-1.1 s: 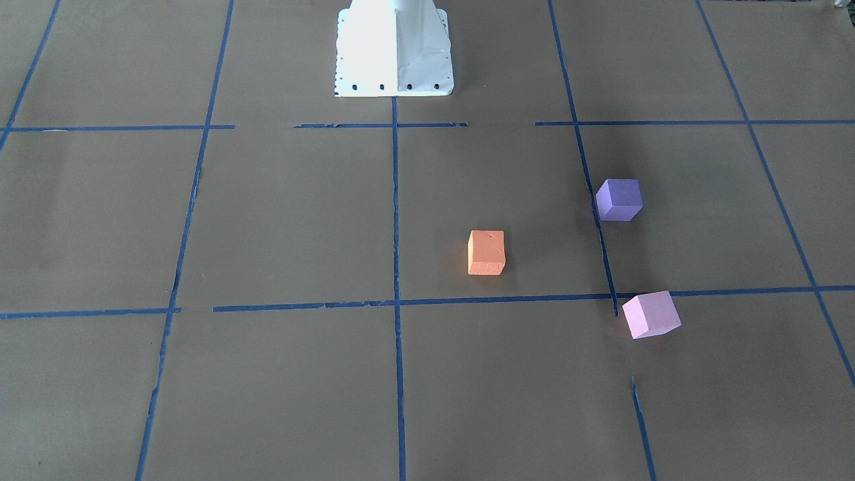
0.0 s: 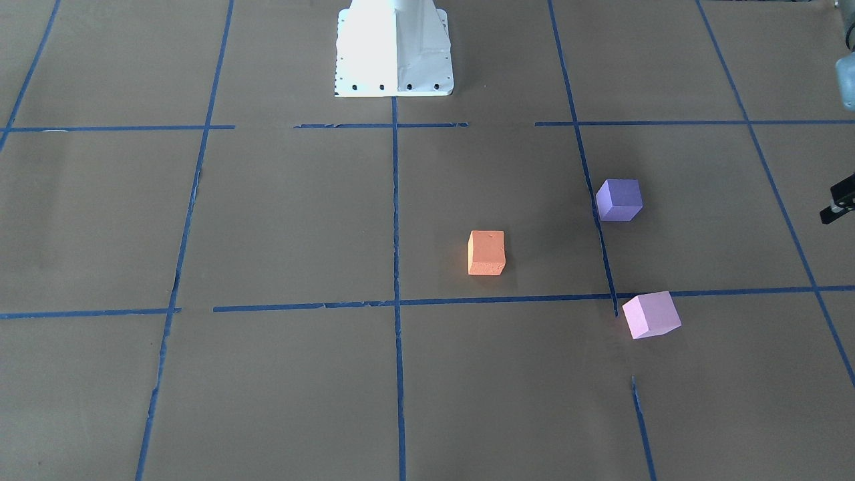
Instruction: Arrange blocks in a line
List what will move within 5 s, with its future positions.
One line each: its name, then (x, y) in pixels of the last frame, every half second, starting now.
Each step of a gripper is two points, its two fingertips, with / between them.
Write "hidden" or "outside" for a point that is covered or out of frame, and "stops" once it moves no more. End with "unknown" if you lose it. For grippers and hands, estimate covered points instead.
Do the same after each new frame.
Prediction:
orange block: (486, 253) (486, 253) (486, 253) (486, 253) (488, 253) (491, 255) (521, 258) (579, 260) (637, 262) stops
robot's left gripper: outside/(831, 219) (721, 258)/(669, 245) (584, 254)/(534, 246) (522, 255)/(474, 253) (514, 259)/(467, 259) (507, 259)/(465, 258) (527, 266)/(499, 265) (628, 272)/(601, 269) (650, 269)/(622, 266) (681, 271)/(633, 266) (836, 271)/(772, 260)

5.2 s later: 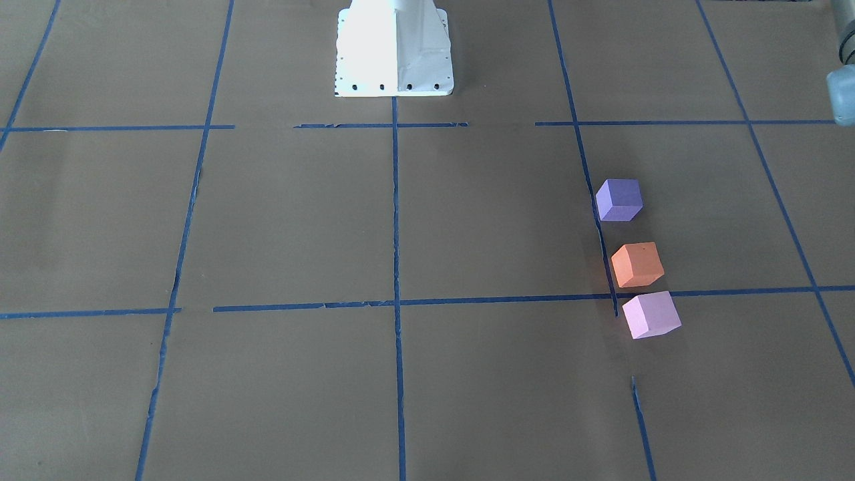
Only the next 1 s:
robot's left gripper: outside/(850, 241) outside outside

